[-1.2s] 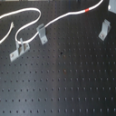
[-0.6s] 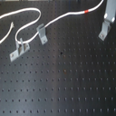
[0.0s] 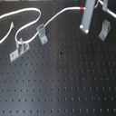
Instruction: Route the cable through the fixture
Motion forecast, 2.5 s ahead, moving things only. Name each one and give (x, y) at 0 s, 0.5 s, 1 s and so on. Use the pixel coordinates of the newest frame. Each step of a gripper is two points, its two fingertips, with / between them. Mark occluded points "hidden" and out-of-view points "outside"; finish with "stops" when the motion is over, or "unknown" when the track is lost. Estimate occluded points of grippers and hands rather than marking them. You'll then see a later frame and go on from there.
robot gripper: (105, 11)/(107, 9) (103, 15)/(105, 14) (103, 17)/(105, 16) (101, 18)/(103, 16) (98, 18)/(100, 17) (98, 20)/(100, 18)

